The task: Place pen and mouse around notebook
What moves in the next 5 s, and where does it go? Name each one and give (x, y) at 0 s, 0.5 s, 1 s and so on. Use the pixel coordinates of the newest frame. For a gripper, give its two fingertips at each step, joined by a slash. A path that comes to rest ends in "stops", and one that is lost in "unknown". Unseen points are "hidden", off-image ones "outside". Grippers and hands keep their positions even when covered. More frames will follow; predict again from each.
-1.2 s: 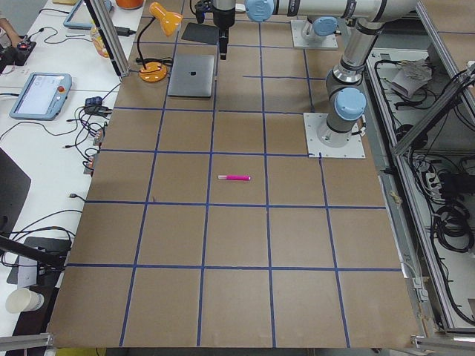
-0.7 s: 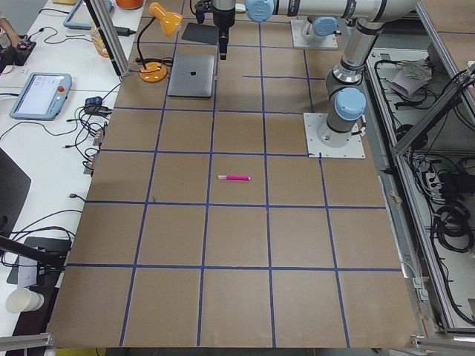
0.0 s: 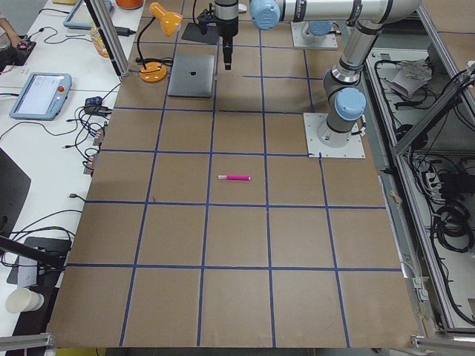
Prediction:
pink pen: (235, 177) (235, 177) (235, 177) (235, 177) (235, 177) (235, 174) (237, 158) (236, 124) (235, 91) (232, 76) (232, 76)
white computer mouse: (237, 8) (237, 8) (237, 8) (237, 8) (237, 8) (237, 8) (237, 8) (237, 7) (237, 6) hidden (206, 10)
right gripper: (228, 70)/(228, 63) (231, 108)/(231, 101) (235, 147)/(235, 139) (237, 176)/(237, 167) (237, 179)/(237, 172) (238, 177)/(238, 172) (242, 159)/(240, 155) (240, 123)/(237, 121) (239, 89)/(235, 88) (235, 73)/(230, 73) (236, 72)/(226, 71)
left gripper: (203, 33)/(203, 27) outside outside outside outside (238, 8)/(238, 3) (237, 10)/(237, 5) (236, 9)/(236, 4) (236, 8)/(236, 3) outside (205, 15)/(205, 9)

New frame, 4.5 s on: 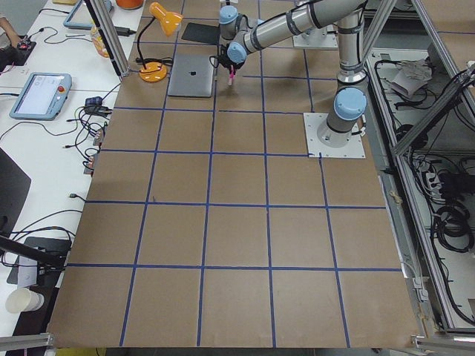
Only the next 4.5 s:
white computer mouse: hidden (206, 10) (204, 15) (201, 22) (198, 30) stops
right gripper: (235, 73)/(230, 73) (236, 72)/(226, 71) (235, 68)/(225, 65) (233, 62)/(226, 57) (230, 56)/(227, 50) (228, 58)/(226, 51) stops
left gripper: outside (205, 15)/(205, 9) (203, 19)/(203, 13) (200, 26)/(200, 20) (196, 32)/(197, 27) (200, 27)/(201, 22) (205, 22)/(205, 16) stops

